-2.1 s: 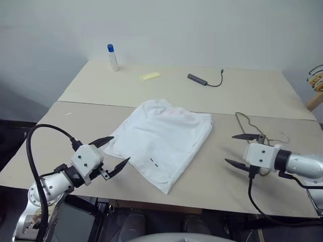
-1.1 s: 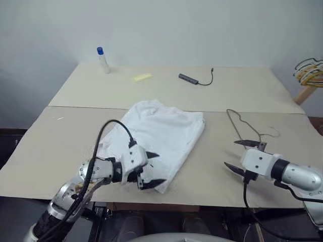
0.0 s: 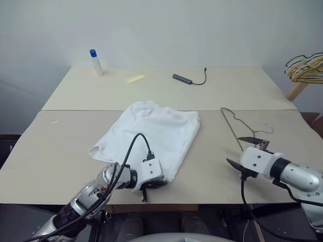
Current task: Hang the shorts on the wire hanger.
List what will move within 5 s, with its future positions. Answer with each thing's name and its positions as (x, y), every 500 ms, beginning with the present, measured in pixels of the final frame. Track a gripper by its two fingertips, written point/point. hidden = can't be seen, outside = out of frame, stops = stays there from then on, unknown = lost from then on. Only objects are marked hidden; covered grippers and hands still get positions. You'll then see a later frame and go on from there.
white shorts: (147, 139) (144, 138) (143, 142) (146, 139) (159, 130) (160, 128) (164, 90) (161, 116) (147, 152) (146, 155) (145, 159)
left gripper: (166, 182)/(168, 184) (153, 174)/(155, 176) (137, 176)/(139, 179) (135, 168)/(137, 170) (129, 139)/(131, 141) (119, 127)/(119, 129) (125, 58)/(124, 61) (112, 127)/(113, 130) (97, 194)/(98, 198) (102, 193)/(103, 199) (115, 152)/(118, 175)
right gripper: (237, 138)/(226, 158) (214, 125)/(210, 144) (192, 126)/(194, 140) (195, 131)/(196, 133) (213, 129)/(214, 131) (217, 133)/(217, 136) (217, 75)/(217, 78) (207, 125)/(208, 128) (194, 162)/(195, 165) (199, 166)/(202, 170) (216, 145)/(226, 151)

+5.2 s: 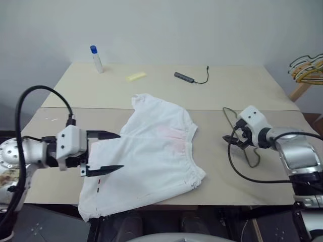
green wire hanger: (244, 134) (244, 134) (240, 134) (215, 113) (178, 103) (170, 103) (171, 107) (162, 95) (156, 86) (159, 86) (165, 92)
left gripper: (121, 136)/(124, 165) (134, 139)/(136, 169) (141, 138)/(144, 169) (143, 123)/(156, 134) (145, 105)/(159, 102) (150, 99)/(158, 96) (156, 96)/(158, 95) (139, 82)/(141, 83) (127, 72)/(129, 74) (132, 73)/(134, 75) (137, 78)/(139, 79)
right gripper: (223, 137)/(236, 144) (228, 141)/(235, 144) (234, 141)/(236, 143) (215, 125)/(216, 127) (186, 122)/(186, 124) (179, 123)/(180, 125) (180, 125)/(176, 132) (191, 133)/(189, 142) (192, 141)/(193, 151) (178, 148)/(179, 161) (176, 148)/(176, 150)

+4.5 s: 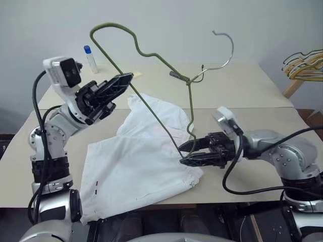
white shorts: (141, 161) (141, 161) (141, 161) (141, 161) (141, 161) (141, 160) (140, 160) (141, 159) (143, 157) (144, 156) (147, 154)
green wire hanger: (159, 86) (165, 92) (189, 114) (214, 136) (228, 152) (226, 156) (222, 153) (212, 141) (206, 137) (201, 132) (198, 121)
left gripper: (132, 73)/(134, 75) (137, 78)/(139, 79) (137, 97)/(141, 105) (137, 117)/(143, 131) (137, 129)/(144, 148) (138, 131)/(146, 149) (139, 132)/(147, 150) (141, 133)/(149, 152) (143, 134)/(152, 153) stops
right gripper: (178, 148)/(179, 161) (176, 148)/(176, 150) (198, 160)/(198, 162) (221, 172)/(221, 174) (235, 182)/(235, 184) (235, 186)/(235, 188) (232, 184)/(233, 186) (224, 169)/(225, 171) (220, 165)/(220, 167) (213, 159)/(214, 161) (209, 150)/(210, 152)

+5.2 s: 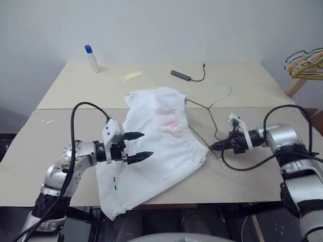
white shorts: (149, 153) (145, 155) (140, 159) (139, 159) (137, 159) (137, 159) (136, 159) (133, 157) (133, 156) (137, 153) (157, 149)
green wire hanger: (197, 116) (186, 114) (175, 115) (171, 113) (167, 115) (167, 111) (165, 105) (161, 103) (161, 100) (161, 98) (164, 94)
left gripper: (145, 135)/(153, 152) (140, 110)/(144, 132) (137, 87)/(135, 113) (148, 99)/(146, 116) (144, 106)/(146, 119) (144, 102)/(147, 113) (141, 97)/(146, 106) (136, 96)/(142, 105) (136, 94)/(142, 102) (136, 93)/(141, 101) (136, 91)/(142, 99)
right gripper: (208, 147)/(209, 149) (203, 141)/(203, 143) (199, 134)/(199, 136) (195, 132)/(195, 134) (193, 133)/(193, 135) (194, 123)/(191, 133) (200, 106)/(192, 127) (216, 124)/(202, 135) (196, 142)/(187, 148) (192, 142)/(189, 144) (207, 124)/(207, 126)

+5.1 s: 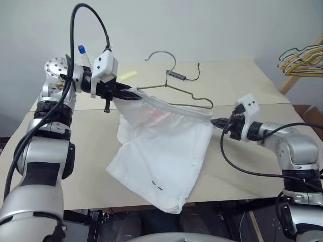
white shorts: (161, 148) (167, 144) (173, 139) (175, 137) (175, 138) (174, 138) (173, 135) (188, 129) (230, 126) (283, 124) (289, 126)
green wire hanger: (165, 94) (166, 94) (167, 95) (168, 93) (169, 94) (168, 96) (168, 92) (199, 85) hidden hidden hidden
left gripper: (136, 90)/(142, 98) (138, 91)/(143, 99) (139, 92)/(143, 99) (139, 90)/(144, 97) (141, 92)/(146, 99) (140, 93)/(146, 100) (143, 82)/(148, 97) (139, 56)/(148, 77) (144, 48)/(155, 72) (159, 54)/(167, 82) (162, 62)/(171, 87)
right gripper: (211, 120)/(211, 122) (212, 109)/(211, 112) (212, 98)/(210, 102) (209, 95)/(205, 102) (206, 93)/(199, 108) (201, 98)/(196, 108) (199, 101)/(194, 107) (224, 104)/(220, 108) outside outside outside

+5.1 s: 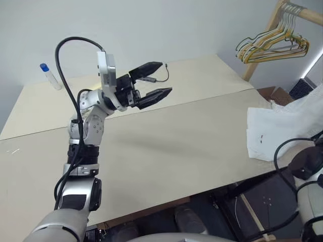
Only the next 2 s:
white shorts: (290, 126) (292, 132) (293, 137) (296, 143) (299, 149)
left gripper: (163, 63)/(172, 88) (163, 66)/(172, 93) (160, 70)/(168, 97) (141, 84)/(152, 108) (123, 99)/(135, 119)

